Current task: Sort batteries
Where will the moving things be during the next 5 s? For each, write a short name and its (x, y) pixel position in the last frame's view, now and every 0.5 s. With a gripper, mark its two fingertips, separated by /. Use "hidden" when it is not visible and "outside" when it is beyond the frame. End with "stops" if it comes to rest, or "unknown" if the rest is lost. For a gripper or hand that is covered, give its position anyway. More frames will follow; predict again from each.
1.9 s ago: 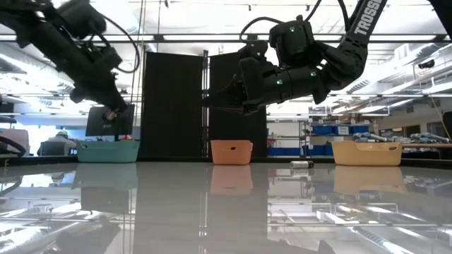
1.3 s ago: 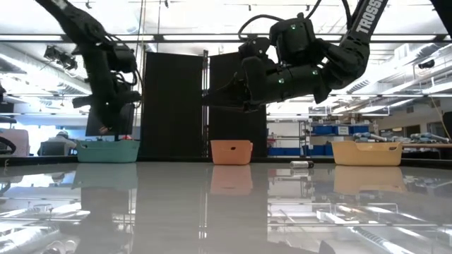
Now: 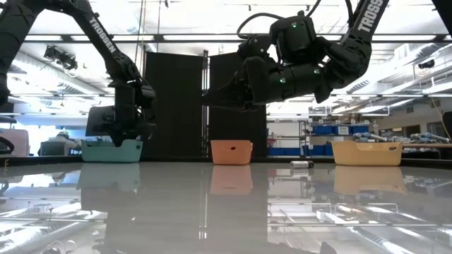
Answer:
robot's left gripper: (123, 157)/(126, 157) (123, 159)/(129, 159) (117, 157)/(122, 158) (120, 145)/(130, 146) (126, 147)/(131, 147) (156, 133)/(156, 133) (187, 107)/(187, 107) (188, 95)/(188, 95) (177, 92)/(177, 91) (171, 89)/(170, 89) (170, 89)/(170, 89)
robot's right gripper: (200, 100)/(200, 100) (200, 100)/(200, 100) (201, 100)/(201, 100) (201, 102)/(201, 102) (202, 104)/(202, 104) (205, 114)/(205, 114) (207, 116)/(207, 116) (206, 122)/(206, 122) (199, 111)/(199, 111) (230, 106)/(229, 107) (308, 138)/(304, 139)

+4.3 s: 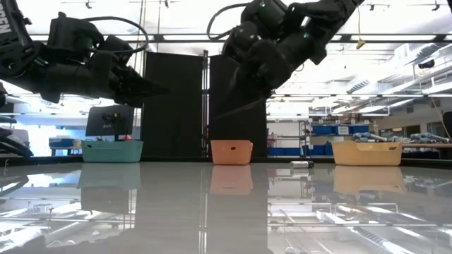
silver and black battery: (302, 164) (302, 164) (302, 164) (304, 164) (306, 164) (307, 164) (335, 142) (358, 129) (364, 137) hidden hidden
robot's right gripper: (214, 113)/(214, 113) (278, 122)/(276, 123) (308, 143)/(303, 142) (306, 156)/(301, 156) (307, 166)/(303, 165) (307, 168)/(305, 167) (306, 137)/(305, 137) (365, 136)/(367, 135) (364, 141)/(366, 140) (355, 141)/(357, 141) (351, 156)/(353, 155)

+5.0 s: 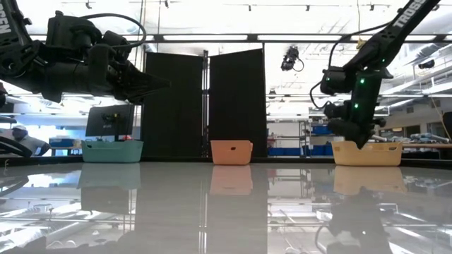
robot's right gripper: (351, 156)/(353, 155) (350, 159)/(353, 158) (353, 153)/(358, 151) (346, 140)/(347, 140) (313, 129)/(313, 129) (299, 111)/(299, 111) (316, 104)/(316, 104) (337, 101)/(337, 101) (348, 91)/(348, 91) (353, 82)/(353, 82) (351, 69)/(351, 69)

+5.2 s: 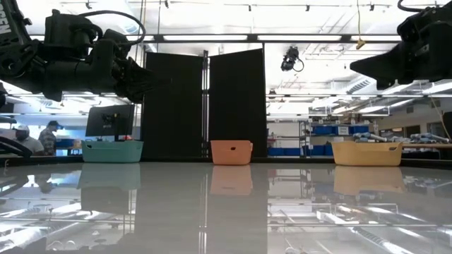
robot's left gripper: (172, 80)/(172, 80) (160, 63)/(160, 63) (155, 66)/(154, 65) (136, 61)/(136, 61) (126, 77)/(126, 76) (127, 85)/(127, 84) stops

